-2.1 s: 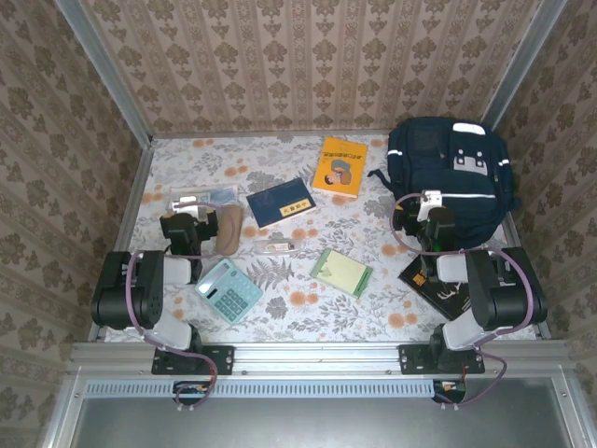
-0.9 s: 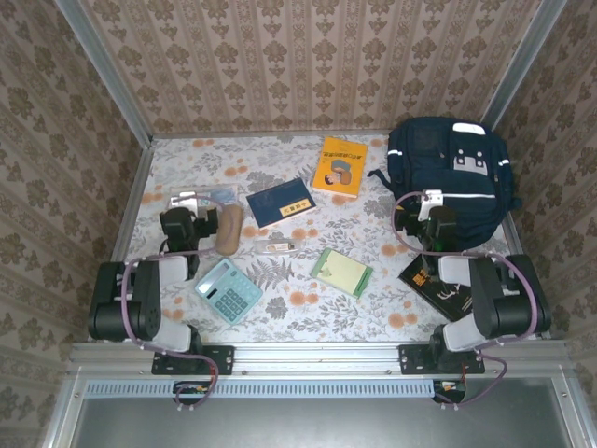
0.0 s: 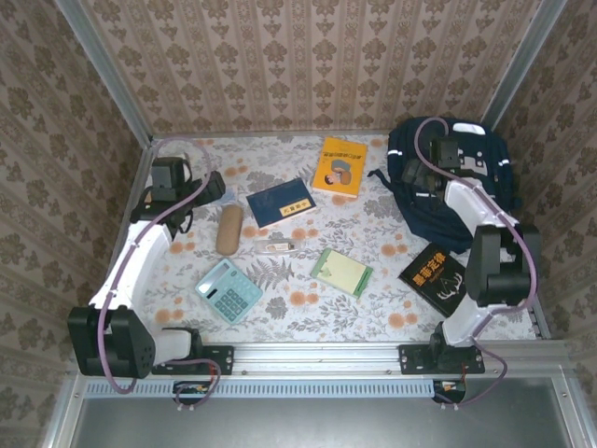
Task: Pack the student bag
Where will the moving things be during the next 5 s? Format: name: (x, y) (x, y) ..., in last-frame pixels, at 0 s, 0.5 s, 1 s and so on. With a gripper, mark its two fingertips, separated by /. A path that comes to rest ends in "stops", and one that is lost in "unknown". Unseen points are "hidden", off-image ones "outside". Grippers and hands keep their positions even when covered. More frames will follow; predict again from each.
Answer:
navy backpack: (450, 180) (440, 183) (409, 193) (386, 203) (386, 203) (386, 203) (351, 198) (336, 197) (330, 196) stops
yellow book: (340, 167) (339, 167) (329, 166) (314, 165) (314, 165) (314, 165) (285, 157) (274, 154) stops
dark blue book: (281, 203) (281, 203) (276, 203) (267, 204) (267, 204) (267, 204) (258, 201) (253, 201) stops
green notepad: (341, 273) (341, 273) (338, 276) (331, 282) (331, 282) (331, 282) (319, 288) (314, 290) stops
black book with antlers: (446, 284) (443, 286) (436, 292) stops
brown glasses case: (229, 230) (229, 230) (229, 230) (229, 231) (229, 231) (229, 231) (225, 236) (221, 239) stops
small clear stationery case: (277, 246) (277, 246) (277, 246) (277, 246) (277, 246) (277, 246) (264, 249) (256, 252) (252, 254) stops
robot's left gripper: (183, 192)/(215, 181) (195, 192)/(228, 184) (197, 193)/(230, 185) (242, 197)/(273, 195) (308, 205)/(329, 206) (325, 215)/(334, 215) (296, 208)/(296, 208) (264, 202)/(278, 200) (309, 204)/(325, 208) (326, 223)/(340, 231) (325, 226)/(339, 235)
robot's right gripper: (414, 173)/(444, 185) (387, 182)/(414, 193) (326, 199)/(354, 202) (336, 185)/(366, 190) (409, 210)/(438, 226) (401, 219)/(426, 234) (365, 218)/(390, 229) (359, 205)/(383, 213) (380, 201)/(392, 206) (385, 212)/(394, 216) (381, 214)/(382, 214)

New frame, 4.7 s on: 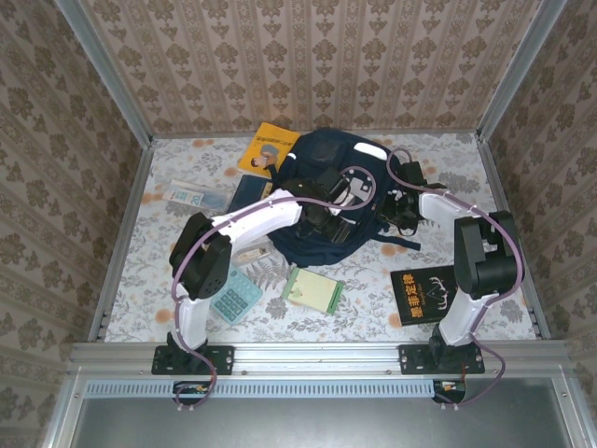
navy backpack: (330, 196) (330, 196) (333, 192) (333, 191) (331, 184) (330, 183) (330, 182) (330, 182) (328, 181) stops
robot's left gripper: (326, 226)/(340, 235) (325, 226)/(338, 235) (330, 223)/(346, 234) (352, 229)/(364, 242) (346, 220)/(346, 220) (332, 200)/(332, 200) (333, 198)/(333, 198) (333, 194)/(339, 197) (347, 221)/(359, 233) (345, 219)/(354, 231) (347, 215)/(347, 215)
robot's right gripper: (380, 216)/(391, 221) (380, 204)/(381, 204) (374, 183)/(375, 183) (373, 181)/(374, 182) (372, 177)/(383, 186) (380, 207)/(387, 211) (368, 212)/(373, 214) (373, 204)/(380, 207) (394, 206)/(403, 211) (394, 208)/(403, 214) (390, 209)/(399, 214)

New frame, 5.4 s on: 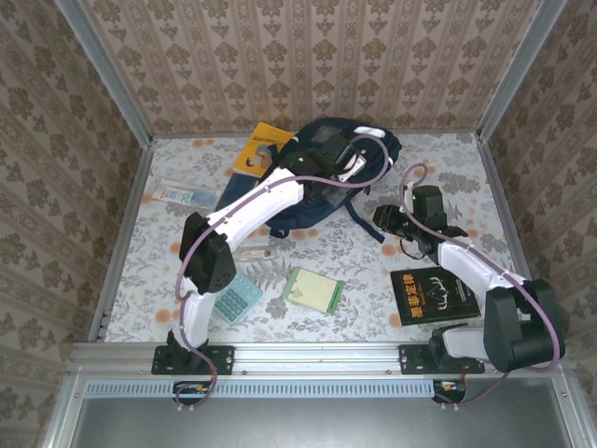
robot's right gripper: (375, 214)/(380, 216) (359, 202)/(364, 204) (363, 189)/(370, 191) (363, 191)/(370, 193) (360, 187)/(369, 189) (357, 182)/(366, 184) (360, 183)/(369, 184) (360, 182)/(370, 184) (357, 179)/(362, 180) (363, 185)/(364, 185) (344, 198)/(344, 198)

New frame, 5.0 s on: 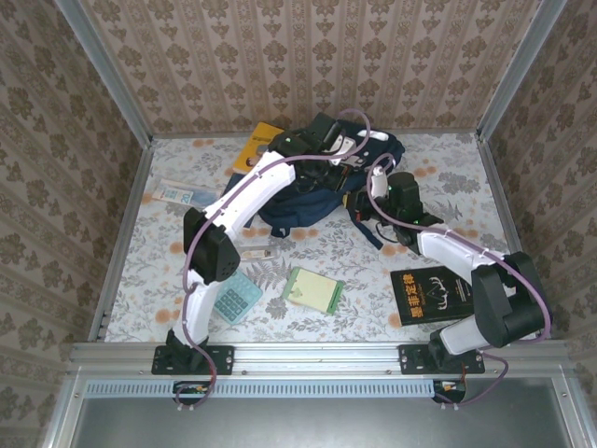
navy backpack: (326, 175) (326, 178) (323, 186) stops
robot's left gripper: (339, 183)/(339, 183) (342, 184)/(342, 184) (345, 172)/(345, 172) (322, 173)/(327, 172) (282, 178)/(291, 177) (290, 244)/(300, 246) (298, 252)/(306, 254) (297, 253)/(305, 255) (300, 246)/(308, 247) (306, 247)/(306, 247) (306, 242)/(306, 242)
robot's right gripper: (344, 198)/(345, 198) (324, 213)/(325, 212) (295, 232)/(296, 232) (283, 241)/(294, 236) (307, 224)/(322, 222) (331, 225)/(347, 227) (342, 228)/(357, 231) (346, 231)/(362, 233) (347, 233)/(363, 236) (347, 233)/(363, 236) (330, 233)/(346, 241)

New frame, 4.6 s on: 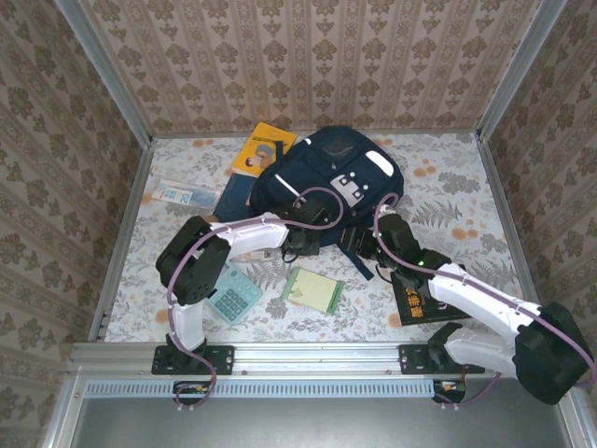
navy backpack: (326, 187) (326, 187) (326, 187) (326, 185) (320, 184) (329, 188) (354, 184) (367, 181) stops
robot's left gripper: (306, 247)/(306, 247) (306, 241)/(306, 241) (307, 241)/(307, 241) (307, 238)/(307, 238) (300, 232)/(300, 232) (318, 243)/(318, 243) (308, 232)/(308, 232) (295, 224)/(295, 224) (303, 222)/(311, 223) (315, 217)/(324, 218) (317, 223)/(325, 224)
robot's right gripper: (346, 234)/(363, 238) (326, 233)/(343, 243) (323, 229)/(335, 241) (344, 225)/(344, 225) (359, 212)/(369, 226) (341, 221)/(348, 231) (371, 215)/(371, 215) (392, 191)/(402, 204) (387, 197)/(401, 212) (371, 222)/(386, 236) (363, 225)/(379, 239)

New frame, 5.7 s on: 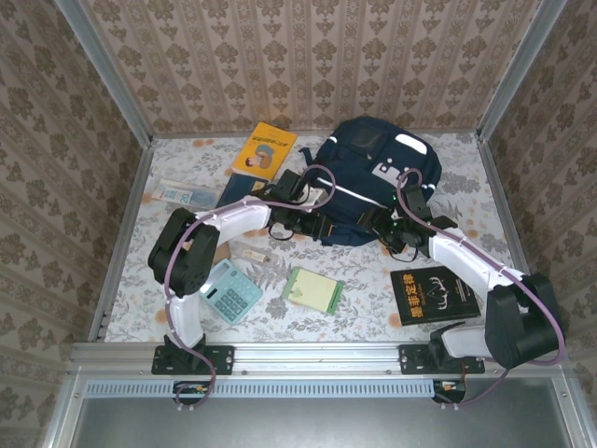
robot's left gripper: (320, 230)/(328, 232) (321, 230)/(321, 230) (321, 235)/(321, 235) (321, 237)/(321, 237) (302, 216)/(302, 216) (320, 218)/(320, 218) (328, 229)/(328, 229) (328, 236)/(333, 238) (326, 237)/(334, 240) (324, 231)/(335, 236) (330, 233)/(336, 235)
robot's right gripper: (363, 225)/(378, 238) (362, 225)/(378, 238) (357, 228)/(370, 243) (365, 228)/(366, 229) (382, 218)/(383, 219) (400, 198)/(402, 201) (374, 210)/(386, 223) (360, 221)/(372, 234) stops

